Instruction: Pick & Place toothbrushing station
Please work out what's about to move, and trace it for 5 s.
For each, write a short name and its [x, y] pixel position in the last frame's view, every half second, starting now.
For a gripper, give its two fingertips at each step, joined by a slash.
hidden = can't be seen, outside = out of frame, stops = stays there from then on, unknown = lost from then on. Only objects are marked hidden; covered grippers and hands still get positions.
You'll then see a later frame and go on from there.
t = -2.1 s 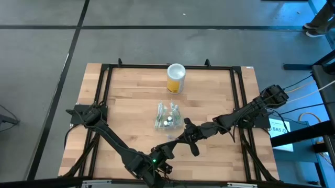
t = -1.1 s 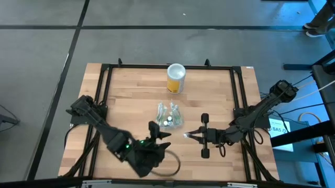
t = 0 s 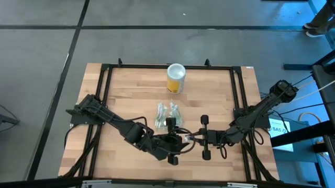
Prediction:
wrapped white toothbrush: [188, 138] [188, 139] [188, 139] [188, 139] [184, 138] [166, 132] [152, 126] [153, 123] [154, 119] [155, 116] [156, 116]
robot's left gripper: [189, 133]/[189, 142] [189, 136]/[189, 145] [193, 134]/[193, 143] [192, 137]/[192, 140] [192, 140]/[192, 140] [174, 132]/[174, 132] [155, 112]/[155, 112] [152, 118]/[152, 119] [154, 110]/[154, 110] [157, 112]/[157, 112] [158, 113]/[158, 113]
robot's right gripper: [186, 138]/[186, 137] [186, 138]/[186, 137] [186, 138]/[185, 137] [186, 138]/[185, 137] [186, 141]/[185, 133] [186, 145]/[186, 129] stops

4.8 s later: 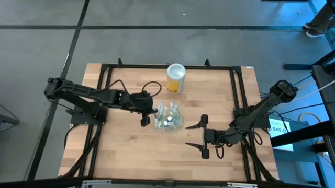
robot's left gripper: [158, 111]/[158, 111] [159, 116]/[159, 116] [158, 117]/[159, 118] [160, 117]/[160, 120] [161, 114]/[162, 121] [154, 110]/[154, 116] [135, 104]/[135, 104] [128, 103]/[128, 103] [129, 108]/[129, 108] [132, 114]/[132, 114] [131, 121]/[131, 121]
robot's right gripper: [185, 143]/[185, 129] [186, 146]/[185, 130] [186, 147]/[185, 132] [186, 147]/[185, 132] [186, 147]/[185, 132] [189, 141]/[188, 134] [206, 123]/[206, 123] [219, 111]/[219, 111] [218, 113]/[218, 113] [215, 116]/[215, 116] [214, 118]/[214, 118]

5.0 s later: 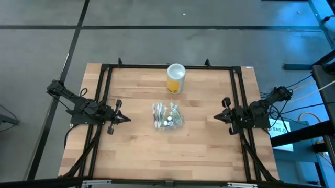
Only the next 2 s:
robot's left gripper: [131, 121]/[131, 121] [132, 111]/[132, 111] stops

